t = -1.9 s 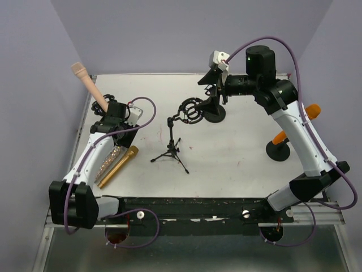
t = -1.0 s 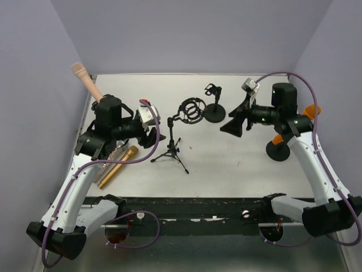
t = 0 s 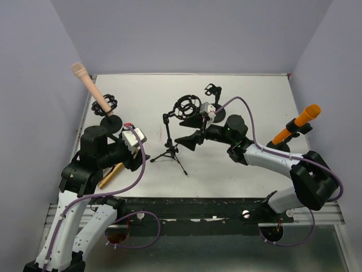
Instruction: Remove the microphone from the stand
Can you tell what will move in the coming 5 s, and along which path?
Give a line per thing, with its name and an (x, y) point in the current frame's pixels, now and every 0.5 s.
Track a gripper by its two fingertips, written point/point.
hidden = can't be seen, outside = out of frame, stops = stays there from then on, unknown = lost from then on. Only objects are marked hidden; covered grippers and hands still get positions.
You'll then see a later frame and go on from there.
black tripod stand with shock mount: (176, 133) (179, 135) (179, 136) (184, 136) (189, 129) (192, 123) (192, 123) (192, 123) (191, 132) (190, 133) (188, 133)
robot's left gripper: (143, 143)/(151, 156) (147, 146)/(154, 156) (165, 129)/(169, 138) (181, 128)/(181, 128) (188, 123)/(188, 123) (175, 107)/(181, 123) (180, 104)/(189, 117) (189, 103)/(192, 109) (196, 107)/(195, 118) (179, 102)/(182, 125) (156, 115)/(164, 137)
robot's right gripper: (175, 139)/(179, 123) (174, 138)/(179, 122) (190, 147)/(197, 128) (196, 151)/(203, 132) (200, 149)/(207, 131) (200, 147)/(208, 129) (201, 145)/(210, 127) (203, 143)/(212, 126) (202, 144)/(210, 126) (198, 142)/(203, 127) (188, 132)/(189, 120)

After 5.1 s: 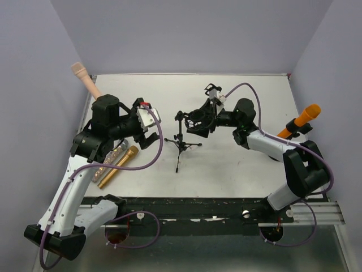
black tripod stand with shock mount: (188, 133) (187, 133) (186, 133) (186, 132) (187, 128) (190, 126) (189, 127) (189, 126) (190, 126) stops
robot's left gripper: (154, 114)/(162, 135) (148, 105)/(159, 126) (147, 105)/(159, 125) (147, 108)/(158, 127) (164, 124)/(171, 141) (175, 126)/(179, 142) (178, 125)/(181, 136) (180, 127)/(182, 133) (180, 131)/(180, 132) (184, 133)/(184, 133) (180, 118)/(182, 115)
robot's right gripper: (187, 130)/(187, 118) (185, 129)/(184, 118) (178, 129)/(178, 120) (177, 122)/(177, 122) (177, 114)/(177, 114) (181, 115)/(181, 115) (182, 116)/(182, 116) (181, 114)/(181, 114) (182, 114)/(182, 114) (185, 118)/(185, 118) (185, 116)/(185, 116)

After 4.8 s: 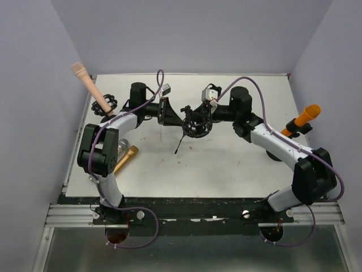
black tripod stand with shock mount: (193, 126) (192, 127) (191, 129) (191, 129) (191, 129) (191, 130) (189, 133) (188, 136) (189, 148) (189, 153) (188, 149)
robot's left gripper: (182, 123)/(182, 121) (167, 120)/(172, 126) (174, 124)/(177, 136) (183, 121)/(183, 132) (186, 125)/(184, 134) (188, 126)/(186, 130) (181, 132)/(181, 136) (180, 136)/(182, 140) (171, 131)/(178, 146) (171, 133)/(177, 150) (183, 129)/(186, 139)
robot's right gripper: (185, 117)/(185, 117) (186, 119)/(186, 119) (187, 118)/(187, 118) (187, 119)/(187, 119) (187, 119)/(187, 119) (188, 119)/(188, 119) (183, 119)/(183, 119) (184, 125)/(184, 123) (201, 144)/(199, 130) (207, 153)/(205, 140) (210, 155)/(208, 141)

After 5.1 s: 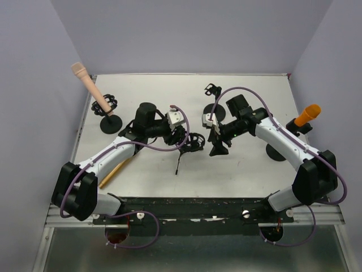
black tripod stand with shock mount: (188, 147) (185, 126) (183, 113) (174, 103) (169, 96) stops
orange microphone: (298, 124) (298, 124) (298, 124) (298, 124) (298, 124) (298, 124) (298, 124) (298, 124) (285, 121) (251, 113) (220, 107)
black round-base stand with clamp: (286, 142) (286, 142) (286, 142) (286, 142) (286, 142) (286, 142) (286, 142) (286, 142) (272, 137) (238, 131) (209, 125)
robot's left gripper: (183, 128)/(187, 137) (186, 107)/(188, 112) (184, 95)/(186, 100) (166, 79)/(178, 94) (155, 90)/(168, 106) (186, 100)/(193, 120) (195, 108)/(200, 127) (195, 107)/(201, 125) (196, 106)/(202, 123) (198, 101)/(204, 118) (196, 100)/(201, 120)
robot's right gripper: (210, 155)/(208, 141) (211, 154)/(210, 140) (211, 151)/(211, 137) (209, 144)/(209, 130) (208, 119)/(215, 106) (277, 81)/(300, 76) (317, 97)/(342, 101) (298, 111)/(320, 116) (290, 112)/(302, 115) (257, 100)/(267, 101) (224, 93)/(232, 93)

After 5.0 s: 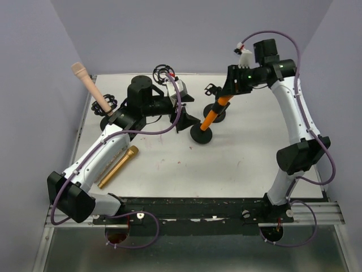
orange microphone: (218, 107) (206, 110) (200, 112) (200, 112) (197, 114) (186, 119) (185, 126) stops
black round-base stand with clamp: (208, 125) (202, 128) (199, 129) (199, 129) (197, 131) (186, 138) (187, 143) stops
robot's left gripper: (195, 101)/(201, 120) (197, 103)/(204, 122) (194, 98)/(204, 116) (202, 95)/(211, 107) (199, 97)/(202, 105) (195, 106)/(195, 114) (187, 104)/(190, 123) (194, 105)/(195, 122) (191, 108)/(195, 120) (194, 117)/(195, 127) (195, 117)/(195, 128)
robot's right gripper: (220, 95)/(228, 95) (200, 98)/(213, 99) (195, 93)/(208, 93) (212, 76)/(229, 74) (214, 86)/(229, 81) (212, 106)/(222, 95) (214, 121)/(219, 107) (207, 129)/(206, 110) (204, 135)/(202, 117) (201, 133)/(199, 115) (198, 135)/(195, 120)

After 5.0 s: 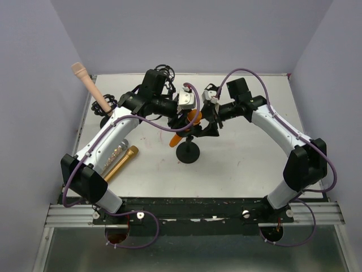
orange microphone: (186, 128) (186, 126) (186, 125) (186, 125) (186, 125) (186, 124) (187, 117) (181, 100) (136, 124) hidden hidden
robot's left gripper: (195, 117)/(195, 128) (198, 113)/(198, 126) (200, 113)/(200, 124) (200, 113)/(200, 124) (200, 113)/(200, 124) (199, 114)/(199, 126) (201, 105)/(201, 117) (196, 79)/(197, 95) (146, 103)/(152, 115) (112, 123)/(119, 131) (109, 123)/(117, 130)
robot's right gripper: (198, 135)/(195, 120) (196, 132)/(194, 122) (195, 132)/(193, 121) (195, 133)/(193, 123) (195, 134)/(193, 122) (194, 134)/(192, 127) (194, 133)/(192, 126) (194, 136)/(191, 120) (199, 120)/(202, 100) (202, 124)/(207, 105) (203, 125)/(209, 106)

